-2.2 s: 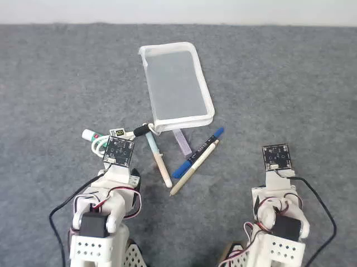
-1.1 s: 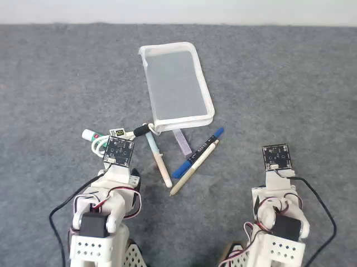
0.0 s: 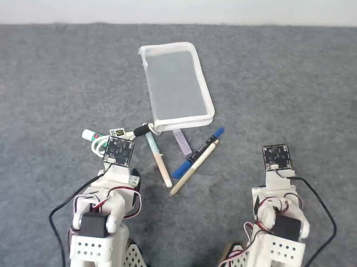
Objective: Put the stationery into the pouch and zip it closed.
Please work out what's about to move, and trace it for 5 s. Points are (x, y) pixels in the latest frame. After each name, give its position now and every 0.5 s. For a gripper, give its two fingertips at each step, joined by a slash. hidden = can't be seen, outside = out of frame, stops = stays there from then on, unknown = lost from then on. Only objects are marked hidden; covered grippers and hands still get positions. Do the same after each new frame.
white mesh zipper pouch: (176, 87) (176, 87) (176, 87) (176, 87) (176, 87) (176, 87) (176, 87) (176, 84) (179, 80) (180, 82) (182, 85)
left gripper: (126, 166)/(131, 167) (126, 166)/(131, 167) (112, 163)/(117, 163) (99, 155)/(104, 156) (92, 147)/(97, 149) (109, 135)/(117, 141) (126, 122)/(137, 133) (136, 123)/(146, 133) (147, 129)/(152, 132) (142, 126)/(161, 127) (137, 122)/(170, 122)

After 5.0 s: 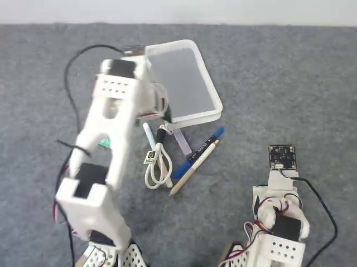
left gripper: (137, 122)/(170, 122) (113, 133)/(146, 129) (106, 133)/(138, 128) (100, 134)/(132, 127) (101, 135)/(132, 128) (98, 134)/(129, 127) (98, 134)/(129, 127) (97, 134)/(128, 127) (97, 134)/(128, 127) (102, 135)/(133, 129) (112, 136)/(143, 132)
right gripper: (265, 185)/(269, 185) (265, 181)/(269, 180) (249, 163)/(255, 162) (228, 148)/(237, 144) (187, 142)/(204, 133) (156, 131)/(177, 121) (155, 136)/(175, 125) (156, 140)/(173, 129) (161, 137)/(168, 133) (164, 140)/(169, 136) (176, 132)/(181, 129)

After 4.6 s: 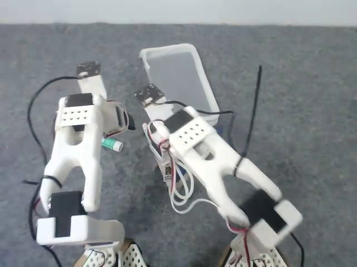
white mesh zipper pouch: (180, 87) (185, 87) (186, 88) (186, 89) (187, 89) (184, 89) (175, 87) (166, 88) (158, 91) stops
left gripper: (103, 135)/(134, 129) (114, 136)/(145, 132) (124, 132)/(157, 130) (138, 126)/(172, 128) (148, 117)/(180, 120) (162, 113)/(172, 113) (149, 111)/(154, 111) (133, 112)/(138, 112) (125, 113)/(129, 113) (130, 111)/(135, 111) (132, 111)/(137, 111)
right gripper: (165, 140)/(170, 137) (178, 130)/(184, 127) (181, 130)/(187, 128) (182, 131)/(188, 128) (183, 131)/(188, 128) (180, 133)/(186, 130) (191, 128)/(196, 125) (206, 119)/(211, 117) (221, 112)/(227, 111) (214, 111)/(221, 110) (203, 118)/(213, 115)

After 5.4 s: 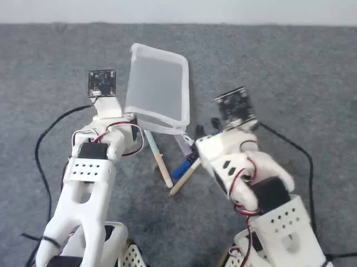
white mesh zipper pouch: (158, 91) (157, 95) (157, 96) (157, 96) (159, 99) (160, 104) (155, 106) (148, 106) stops
left gripper: (128, 114)/(132, 114) (128, 120)/(132, 120) (128, 122)/(132, 122) (128, 122)/(132, 122) (127, 121)/(138, 122) (127, 118)/(141, 120) (124, 115)/(128, 115) (114, 113)/(119, 113) stops
right gripper: (199, 126)/(214, 119) (183, 136)/(200, 127) (178, 140)/(197, 130) (178, 136)/(194, 128) (180, 134)/(190, 128) (183, 137)/(189, 133) (188, 139)/(198, 134) (198, 139)/(215, 133) (207, 134)/(226, 132) (206, 135)/(224, 138) (210, 128)/(225, 132)

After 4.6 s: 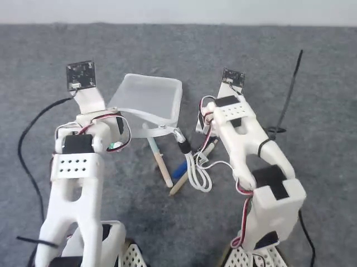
blue and black marker: (198, 153) (202, 147) (202, 147) (201, 147) (201, 147) (203, 147) (206, 149) (207, 152) (207, 146) (205, 132) (208, 115)
beige ballpoint pen: (194, 168) (200, 171) (200, 171) (200, 171) (200, 171) (200, 171) (200, 173) (201, 175) (199, 174) stops
left gripper: (113, 112)/(117, 112) (113, 112)/(117, 112) (113, 112)/(117, 112) (113, 112)/(117, 112) (113, 112)/(117, 112) (113, 112)/(117, 112) (113, 112)/(117, 112) (113, 112)/(117, 112) (113, 113)/(117, 113) (109, 109)/(113, 109) (109, 100)/(113, 100)
right gripper: (205, 135)/(224, 139) (211, 126)/(225, 130) (214, 118)/(227, 123) (215, 120)/(227, 125) (214, 120)/(227, 125) (216, 121)/(226, 125) (216, 123)/(225, 127) (213, 124)/(222, 127) (212, 116)/(220, 118) (211, 106)/(219, 108) (219, 93)/(226, 95)

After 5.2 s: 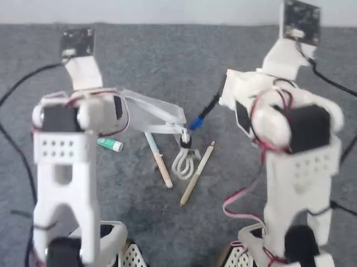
white mesh zipper pouch: (148, 111) (148, 104) (148, 104) (148, 104) (148, 104) (148, 104) (148, 104) (149, 104) (143, 100) (125, 96) (124, 98)
blue and black marker: (211, 107) (228, 78) (207, 76) (172, 94) (155, 91) (153, 90) (150, 97) (147, 110) (143, 106) (130, 102) (129, 105)
left gripper: (110, 95)/(115, 95) (113, 88)/(118, 88) (113, 88)/(118, 88) (113, 88)/(118, 88) (113, 88)/(118, 88) (113, 88)/(118, 88) (113, 88)/(118, 88) (114, 88)/(118, 88) (108, 85)/(112, 84) (88, 83)/(92, 82) (87, 85)/(91, 84)
right gripper: (224, 88)/(231, 89) (245, 65)/(254, 65) (228, 71)/(241, 69) (190, 88)/(201, 84) (162, 74)/(172, 71) (155, 70)/(165, 68) (156, 71)/(170, 67) (163, 76)/(183, 68) (175, 96)/(195, 89) (198, 120)/(219, 115) (206, 137)/(226, 135)

